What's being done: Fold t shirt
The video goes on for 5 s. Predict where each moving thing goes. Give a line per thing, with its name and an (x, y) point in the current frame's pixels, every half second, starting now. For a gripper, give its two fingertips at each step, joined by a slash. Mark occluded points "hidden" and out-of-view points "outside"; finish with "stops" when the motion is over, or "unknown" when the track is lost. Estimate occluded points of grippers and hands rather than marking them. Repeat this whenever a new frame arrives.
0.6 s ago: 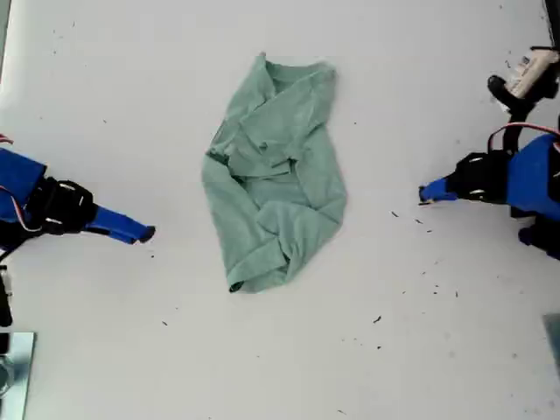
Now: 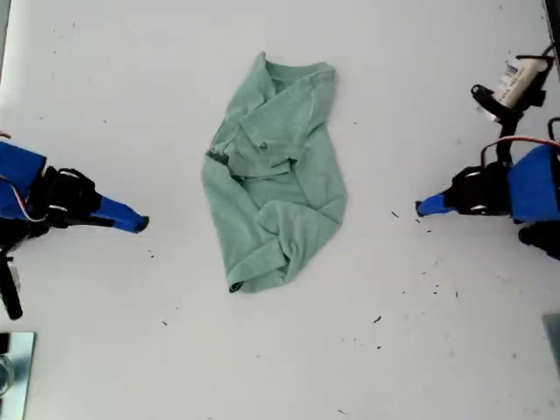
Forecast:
green t-shirt: (276, 175) (276, 175) (276, 175) (275, 173) (278, 189) (285, 221) (287, 219) (292, 197) (296, 180) stops
robot's left gripper: (145, 224)/(145, 224) (156, 250)/(152, 249) (207, 286)/(185, 276) (246, 269)/(223, 262) (261, 267)/(260, 267) (254, 325)/(254, 325) (266, 232)/(265, 232) (256, 93)/(234, 94) (163, 81)/(146, 85) (139, 185)/(138, 186) (148, 191)/(147, 191)
robot's right gripper: (416, 208)/(418, 208) (368, 223)/(370, 222) (327, 238)/(364, 224) (321, 231)/(352, 218) (317, 241)/(320, 240) (327, 283)/(329, 281) (327, 219)/(329, 217) (364, 100)/(399, 101) (467, 91)/(491, 96) (431, 182)/(444, 183) (402, 197)/(404, 197)

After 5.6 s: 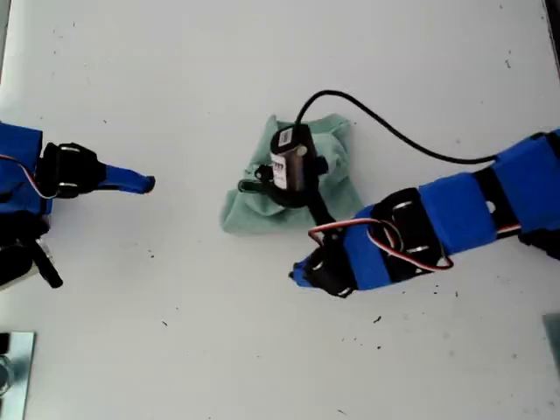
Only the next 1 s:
green t-shirt: (296, 180) (299, 163) (311, 112)
robot's right gripper: (289, 280)/(290, 277) (277, 206)/(279, 204) outside

